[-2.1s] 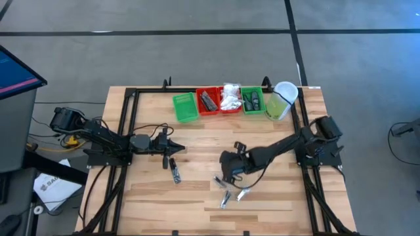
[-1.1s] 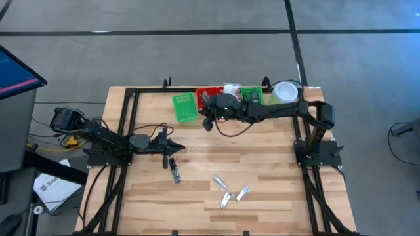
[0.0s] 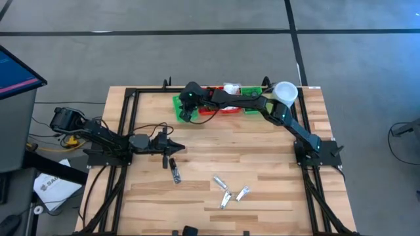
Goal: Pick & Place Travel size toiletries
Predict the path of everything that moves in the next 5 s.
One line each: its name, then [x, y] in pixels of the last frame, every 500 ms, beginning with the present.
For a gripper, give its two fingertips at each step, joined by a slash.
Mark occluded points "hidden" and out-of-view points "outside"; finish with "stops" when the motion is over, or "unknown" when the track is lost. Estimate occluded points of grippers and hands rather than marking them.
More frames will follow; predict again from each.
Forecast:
small silver toiletry tube: [220, 182] [220, 182] [220, 182] [220, 182] [220, 182] [220, 182] [220, 182] [220, 182] [220, 182] [221, 182] [215, 166]
robot's left gripper: [185, 147]/[185, 147] [185, 147]/[185, 147] [184, 153]/[184, 153] [186, 158]/[186, 158] [201, 171]/[201, 171] [211, 176]/[209, 181] [216, 176]/[213, 183] [217, 175]/[214, 182] [217, 176]/[214, 182] [216, 178]/[216, 179] [212, 166]/[212, 168]
robot's right gripper: [180, 107]/[181, 103] [180, 113]/[182, 109] [190, 135]/[190, 132] [204, 151]/[204, 148] [222, 161]/[222, 158] [227, 172]/[227, 168] stops

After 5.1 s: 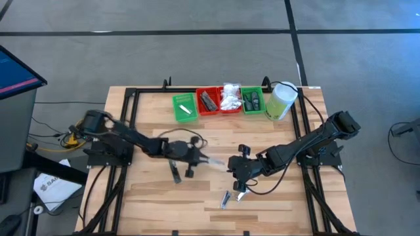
small silver toiletry tube: [214, 163] [202, 146] [191, 129] [179, 113] [183, 111] stops
robot's left gripper: [209, 159]/[209, 161] [189, 127]/[190, 129] [178, 112]/[180, 113] [177, 110]/[180, 112] [179, 107]/[181, 109] [189, 117]/[191, 120] [192, 126]/[194, 129] stops
robot's right gripper: [228, 171]/[228, 168] [227, 170]/[227, 167] [226, 170]/[227, 167] [226, 170]/[227, 167] [229, 175]/[229, 171] [231, 195]/[230, 191] [230, 204]/[227, 193] [229, 206]/[224, 195] [227, 203]/[222, 192] [226, 197]/[225, 193] [227, 195]/[227, 194]

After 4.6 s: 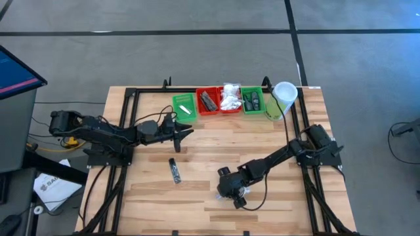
small silver toiletry tube: [222, 193] hidden hidden hidden hidden hidden [195, 138] stops
robot's left gripper: [192, 127]/[194, 130] [193, 129]/[194, 133] [194, 132]/[195, 135] [194, 135]/[195, 138] [195, 135]/[195, 139] [195, 137]/[195, 141] [195, 134]/[195, 139] [194, 131]/[195, 140] [193, 129]/[195, 137] [194, 133]/[195, 142] [194, 133]/[195, 138]
robot's right gripper: [226, 195]/[225, 194] [226, 193]/[226, 192] [217, 175]/[217, 175] [209, 153]/[209, 153] [203, 139]/[203, 139] [200, 136]/[200, 136] [198, 134]/[198, 134] stops

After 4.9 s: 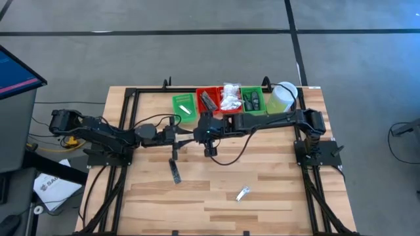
small silver toiletry tube: [194, 136] [192, 135] [188, 124] [184, 110] [183, 109] [184, 111] stops
robot's left gripper: [194, 132]/[195, 139] [194, 134]/[194, 136] [189, 123]/[190, 125] [181, 108]/[182, 109] [179, 107]/[182, 109] [181, 103]/[184, 106] [193, 116]/[195, 119] [196, 124]/[197, 128] stops
robot's right gripper: [197, 136]/[197, 136] [196, 136]/[196, 135] [196, 139]/[196, 134] [197, 159]/[197, 154] [212, 162]/[212, 157] [220, 167]/[220, 162] [237, 179]/[237, 174] [242, 198]/[241, 193] [242, 201]/[240, 193] [240, 202]/[237, 192] [242, 199]/[239, 190]

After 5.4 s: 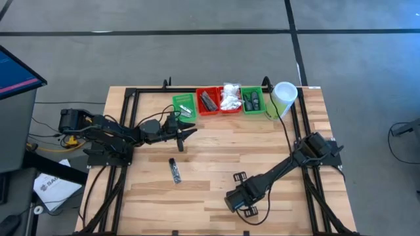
robot's left gripper: [196, 125]/[197, 129] [196, 125]/[197, 129] [197, 128]/[198, 132] [198, 137]/[198, 142] [198, 137]/[198, 142] [198, 137]/[197, 142] [198, 135]/[198, 140] stops
robot's right gripper: [242, 196]/[241, 193] [238, 188]/[238, 186] [228, 173]/[227, 171] [217, 152]/[216, 151] [207, 143]/[207, 141] [202, 137]/[202, 135] [195, 136]/[195, 133] [196, 139]/[196, 137] [198, 141]/[198, 139] [198, 141]/[198, 138] [199, 141]/[198, 134]

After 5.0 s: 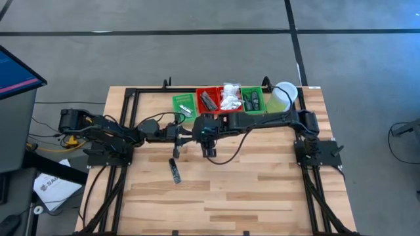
small silver toiletry tube: hidden [195, 134] [190, 121] [185, 114] [182, 113] stops
robot's left gripper: [198, 135]/[198, 137] [198, 133]/[198, 135] [192, 118]/[193, 120] [182, 107]/[183, 108] [178, 102]/[183, 106] [178, 102]/[183, 107] [190, 126]/[192, 133] [180, 147]/[180, 154] [176, 153]/[176, 158] [175, 158]/[175, 162] [173, 161]/[173, 164]
robot's right gripper: [199, 141]/[198, 134] [206, 138]/[206, 129] [214, 141]/[214, 133] [214, 145]/[214, 137] [213, 144]/[213, 137] [212, 144]/[212, 137] [212, 150]/[212, 143] [211, 152]/[210, 145] stops

